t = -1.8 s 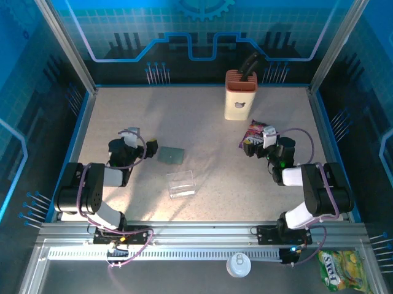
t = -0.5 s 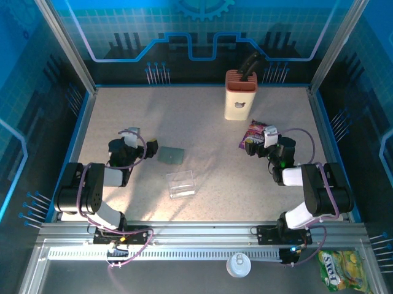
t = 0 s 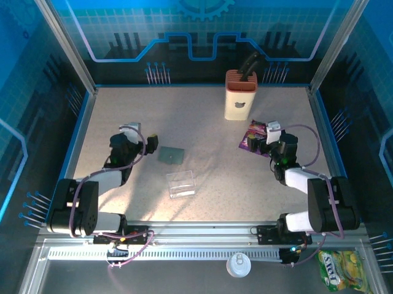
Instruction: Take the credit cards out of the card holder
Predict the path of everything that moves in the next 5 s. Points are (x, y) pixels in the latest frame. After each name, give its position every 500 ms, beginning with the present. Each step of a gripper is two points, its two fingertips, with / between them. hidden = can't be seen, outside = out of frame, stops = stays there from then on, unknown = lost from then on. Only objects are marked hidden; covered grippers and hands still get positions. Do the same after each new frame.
clear plastic card stand: (181, 184) (181, 184) (181, 184) (181, 184) (181, 184) (182, 183) (183, 183) (188, 177) (204, 153) (211, 140) (212, 138)
robot's left gripper: (134, 133)/(154, 135) (125, 125)/(147, 122) (124, 129)/(146, 124) (125, 135)/(146, 131) stops
robot's right gripper: (251, 135)/(271, 130) (238, 136)/(257, 131) (212, 154)/(226, 151) (195, 170)/(204, 168) (190, 175)/(197, 173) (191, 174)/(196, 173) (193, 174)/(194, 174) (197, 168)/(198, 168) (218, 145)/(219, 145) (221, 130)/(222, 130) (222, 132)/(223, 132)

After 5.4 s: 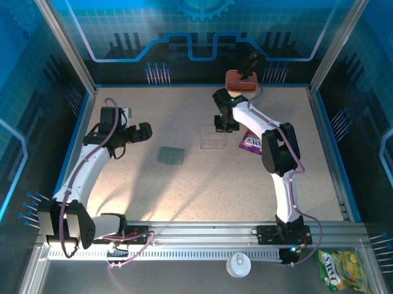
green card holder: (171, 156) (171, 156) (171, 156) (171, 156) (171, 158) (177, 166) (182, 171) (183, 171) (185, 172) (195, 177) (204, 176)
robot's left gripper: (127, 135)/(148, 130) (128, 135)/(148, 131) (154, 140)/(172, 134) (172, 140)/(189, 135) (170, 147)/(188, 143) (169, 162)/(189, 161) (171, 171)/(192, 172) (171, 175)/(191, 176) (175, 171)/(193, 173) (185, 177)/(203, 179) (195, 176)/(214, 174)
robot's right gripper: (223, 131)/(225, 131) (222, 131)/(225, 131) (216, 132)/(227, 133) (222, 146)/(234, 147) (223, 145)/(236, 146) (218, 149)/(231, 149) (217, 149)/(230, 149) (217, 149)/(230, 150) (221, 152)/(234, 152) (225, 152)/(238, 153) (229, 152)/(241, 154)

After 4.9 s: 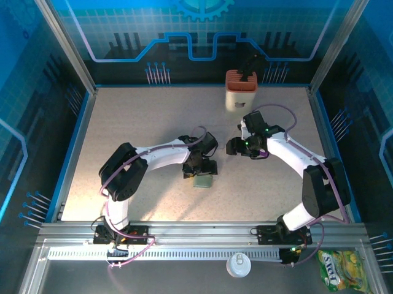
robot's left gripper: (193, 177)/(212, 175) (195, 178)/(213, 175) (192, 165)/(199, 163) (190, 164)/(190, 164) (186, 161)/(186, 161) (185, 163)/(185, 163) (185, 165)/(185, 165) (187, 167)/(187, 167) (197, 167)/(197, 167) (202, 174)/(202, 174) (201, 175)/(201, 175)
robot's right gripper: (229, 151)/(241, 153) (228, 154)/(240, 155) (215, 166)/(227, 165) (203, 174)/(215, 172) (202, 174)/(212, 173) (204, 174)/(211, 173) (205, 175)/(211, 174) (207, 175)/(211, 174) stops

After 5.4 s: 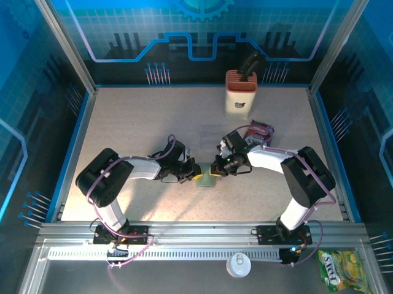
green card holder: (206, 175) (206, 175) (206, 175) (206, 175) (206, 175) (206, 174) (205, 173) (203, 170) (199, 169) (200, 169) (204, 170)
robot's left gripper: (201, 175)/(201, 175) (201, 175)/(201, 175) (202, 175)/(202, 175) (202, 175)/(202, 175) (202, 175)/(202, 175) (202, 175)/(202, 175) (193, 167)/(194, 166) (188, 160)/(189, 159) (185, 160)/(187, 159) (190, 168)/(191, 168) (191, 174)/(192, 174)
robot's right gripper: (212, 174)/(212, 174) (219, 172)/(221, 173) (217, 171)/(222, 172) (215, 171)/(223, 173) (217, 174)/(221, 175) (217, 176)/(218, 176) (216, 172)/(217, 172) (213, 166)/(213, 166) (208, 160)/(208, 160) (214, 163)/(215, 162) (225, 166)/(226, 166)

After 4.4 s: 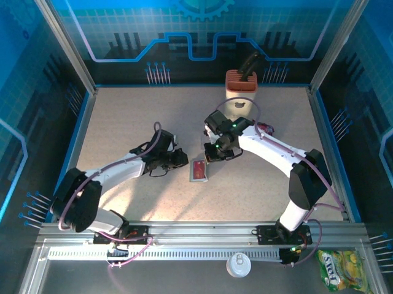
green card holder: (199, 169) (203, 170) (206, 170) (209, 171) stops
robot's left gripper: (186, 162)/(187, 162) (191, 172)/(192, 172) (191, 176)/(191, 176) (191, 176)/(191, 176) (191, 176)/(191, 176) (191, 177)/(192, 176) (191, 177)/(192, 177) (192, 178)/(193, 178) (192, 178)/(193, 178) (192, 179)/(192, 179) (194, 172)/(195, 171)
robot's right gripper: (210, 160)/(210, 160) (223, 165)/(223, 165) (228, 169)/(228, 169) (231, 170)/(232, 170) (233, 170)/(238, 170) (239, 168)/(246, 167) (218, 161)/(226, 159) (216, 170)/(229, 168) (222, 172)/(236, 170) (222, 173)/(236, 171) (218, 169)/(231, 167)

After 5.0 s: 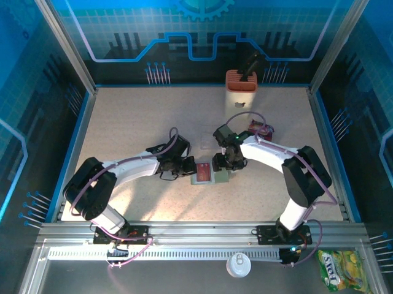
robot's right gripper: (218, 169)/(231, 168) (206, 167)/(215, 167) (203, 168)/(209, 169) (203, 170)/(209, 171) (205, 172)/(209, 173) (207, 172)/(212, 173) (210, 172)/(214, 172) (212, 172)/(216, 172) (212, 170)/(216, 171) (211, 172)/(214, 172) (211, 173)/(213, 173)

